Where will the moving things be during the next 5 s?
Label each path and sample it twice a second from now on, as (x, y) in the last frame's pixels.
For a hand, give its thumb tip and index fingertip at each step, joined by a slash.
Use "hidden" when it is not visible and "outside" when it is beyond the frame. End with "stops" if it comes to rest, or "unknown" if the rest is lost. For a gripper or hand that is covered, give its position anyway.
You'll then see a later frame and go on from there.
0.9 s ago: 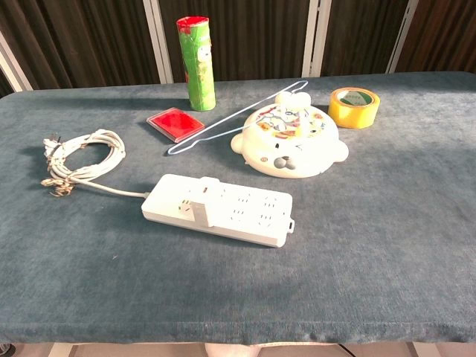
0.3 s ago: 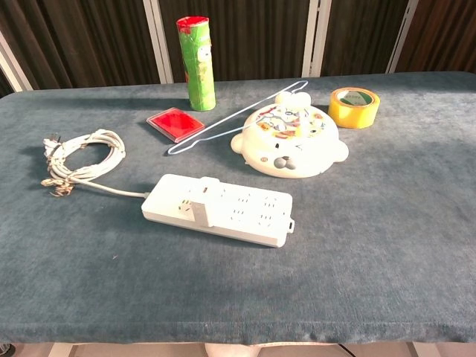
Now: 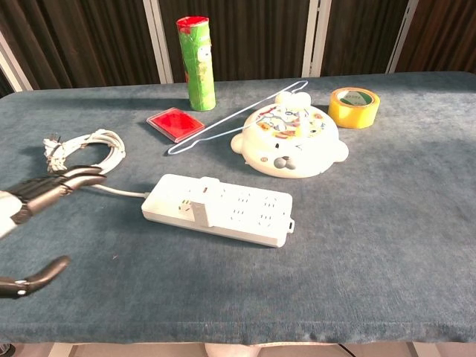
white charger plug: (205, 202) (205, 202) (205, 202) (205, 202) (210, 203) (211, 203) (213, 204) (215, 206) (214, 205) (210, 196) (174, 154)
white power strip: (218, 210) (218, 210) (218, 210) (218, 210) (221, 210) (223, 210) (225, 212) stops
left robot hand: (68, 259)/(104, 178) (159, 242)/(188, 172) (191, 235)/(219, 172) (207, 230)/(233, 168) (213, 229)/(236, 179) (216, 227)/(235, 189) (217, 229)/(235, 195) (220, 232)/(238, 198) (221, 231)/(237, 199) (219, 221)/(234, 191) (183, 176)/(195, 145)
right robot hand: outside outside outside outside outside outside (386, 218)/(326, 178) (343, 241)/(287, 205) (309, 260)/(257, 227) (305, 259)/(255, 226) (329, 231)/(276, 196)

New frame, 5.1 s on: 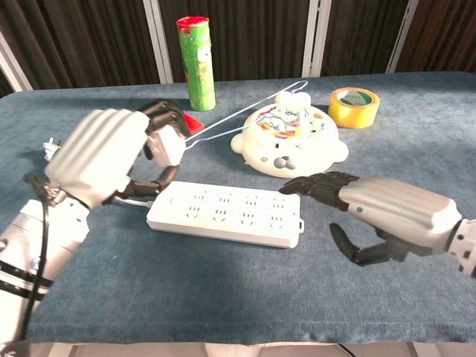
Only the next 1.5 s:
white charger plug: (167, 145) (57, 170) (50, 196) (67, 196)
left robot hand: (176, 167)/(187, 135) (68, 188)/(78, 162) (58, 214)/(72, 158) outside
right robot hand: (333, 226)/(280, 190) (408, 135)/(349, 89) (403, 156)/(347, 111) (464, 159)/(444, 111)

